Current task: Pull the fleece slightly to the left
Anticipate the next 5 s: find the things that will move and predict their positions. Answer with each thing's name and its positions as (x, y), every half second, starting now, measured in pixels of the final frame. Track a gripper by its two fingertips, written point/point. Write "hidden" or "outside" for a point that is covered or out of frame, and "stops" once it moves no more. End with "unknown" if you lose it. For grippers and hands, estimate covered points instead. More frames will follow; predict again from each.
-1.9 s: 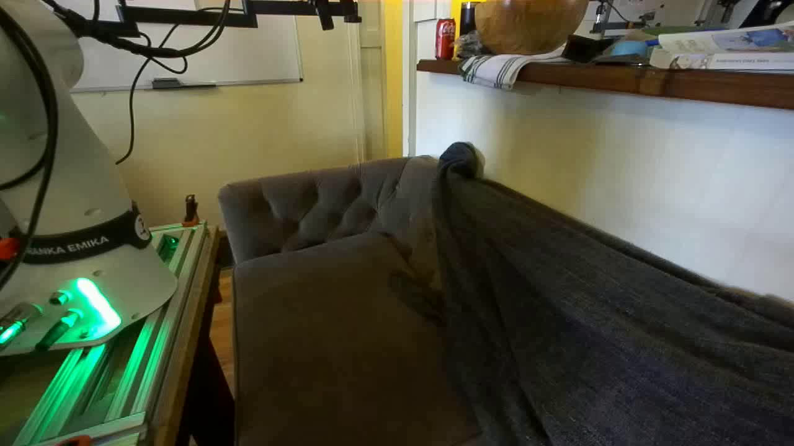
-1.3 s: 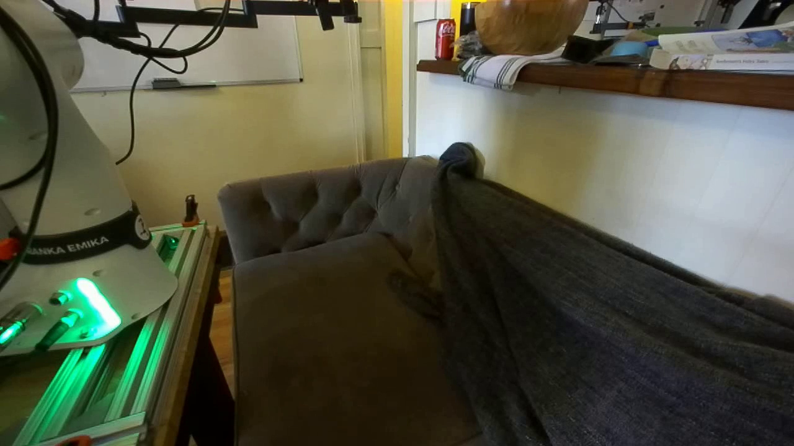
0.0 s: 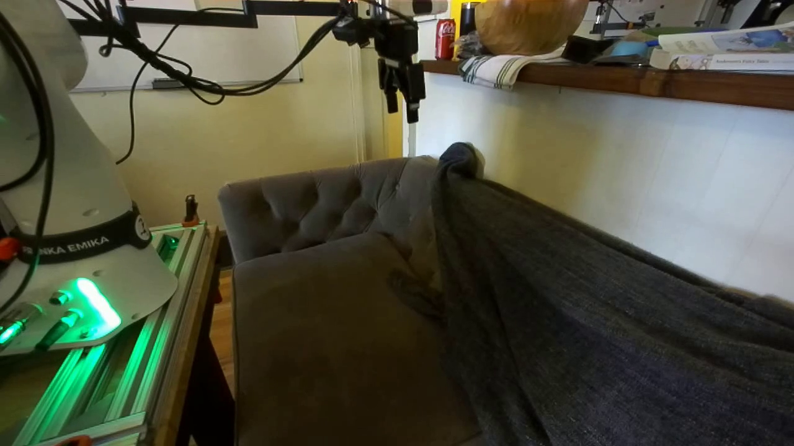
gripper: (414, 122)/(395, 113) (408, 174)/(396, 152) (405, 185)/(394, 163) (415, 226)/(411, 200) (408, 273)/(412, 247) (398, 277)/(405, 252) (397, 286)/(407, 263) (392, 292)/(404, 273) (402, 286)/(406, 277) (402, 288)/(402, 288) (386, 268)/(386, 268)

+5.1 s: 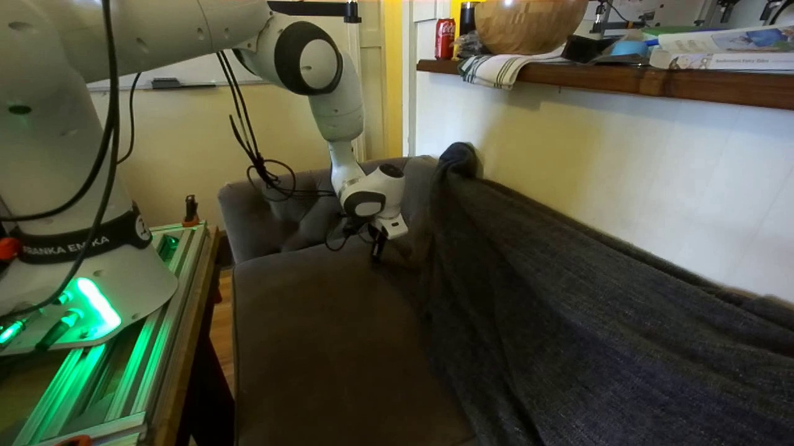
dark grey fleece blanket: (581, 330) (568, 328) stops
gripper: (375, 260)/(375, 259) (340, 239)/(340, 239) (315, 228)/(315, 228) (310, 231)/(308, 224) (359, 258)/(354, 241) (383, 283)/(384, 260) (376, 300)/(387, 275) (370, 308)/(387, 283) (387, 305)/(402, 280) (391, 314)/(400, 299) (396, 302)/(397, 300)

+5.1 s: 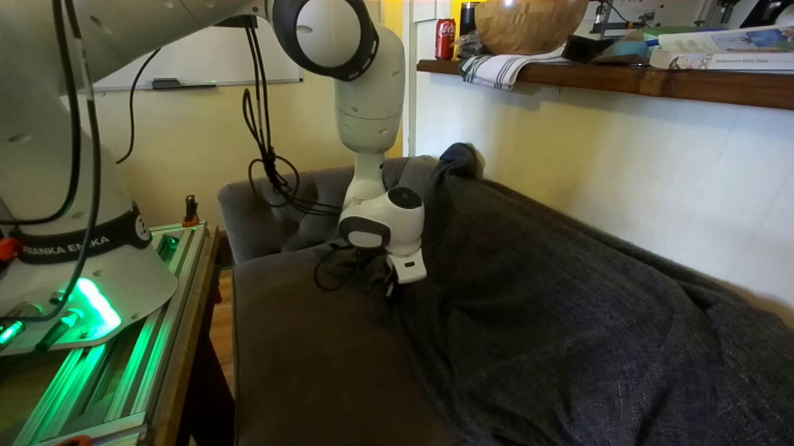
dark grey fleece blanket: (566, 328) (567, 327) (566, 325) (565, 323) (564, 321) (561, 321) (557, 321) (554, 321) (552, 322) stops
gripper: (397, 299)/(398, 297) (406, 267)/(407, 265) (404, 219)/(404, 217) (406, 195)/(406, 193) (401, 188)/(400, 186) (367, 174)/(366, 172) (352, 174)/(351, 173) (342, 175)/(341, 173) (341, 186)/(334, 181) (369, 224)/(358, 208) (369, 238)/(365, 215)

